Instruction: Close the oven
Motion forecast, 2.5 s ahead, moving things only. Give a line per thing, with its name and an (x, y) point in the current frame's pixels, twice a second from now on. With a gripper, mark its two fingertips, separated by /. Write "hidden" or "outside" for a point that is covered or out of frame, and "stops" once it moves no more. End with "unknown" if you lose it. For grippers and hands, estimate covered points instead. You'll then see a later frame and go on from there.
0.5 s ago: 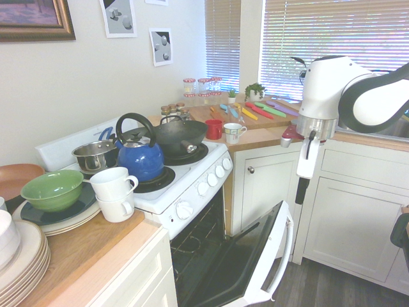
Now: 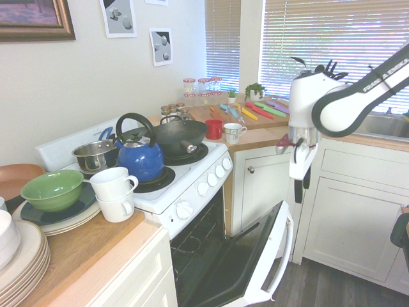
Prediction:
white oven door: (238, 269) (238, 269) (238, 269) (238, 269) (238, 269) (217, 273)
robot gripper: (298, 203)/(306, 188) (305, 228)/(311, 212) (302, 246)/(306, 230) (295, 262)/(299, 248) (275, 273)/(281, 258) (242, 262)/(251, 249)

